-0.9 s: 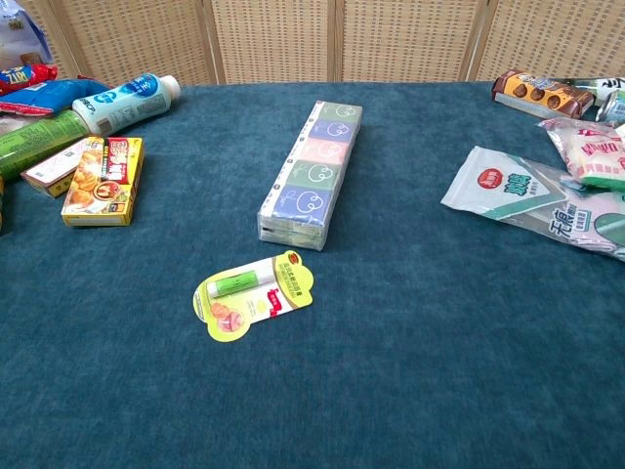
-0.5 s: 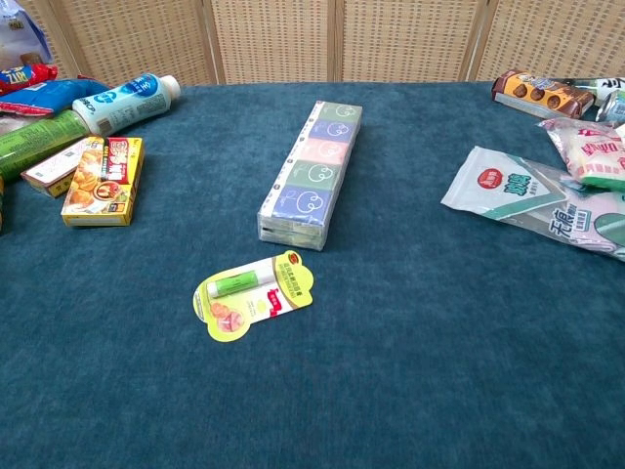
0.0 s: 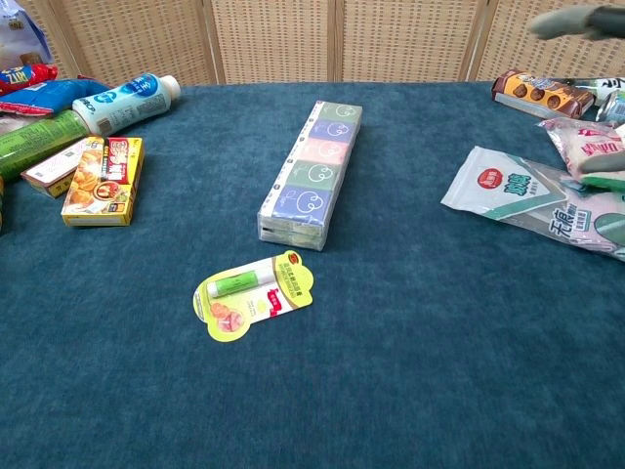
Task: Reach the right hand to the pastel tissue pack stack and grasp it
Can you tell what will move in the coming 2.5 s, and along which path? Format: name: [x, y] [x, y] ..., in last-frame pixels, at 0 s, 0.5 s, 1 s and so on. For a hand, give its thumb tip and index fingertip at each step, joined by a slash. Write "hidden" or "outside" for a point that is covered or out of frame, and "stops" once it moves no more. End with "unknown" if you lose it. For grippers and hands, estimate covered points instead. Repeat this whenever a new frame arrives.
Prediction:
pastel tissue pack stack: [311, 176] [311, 176] [311, 176] [311, 176] [338, 183] [350, 145]
right robot hand: [580, 167]/[530, 29] [465, 184]/[394, 73] [370, 200]/[278, 119] [361, 221]/[257, 176] [382, 229]/[310, 218] [398, 188]/[313, 178]

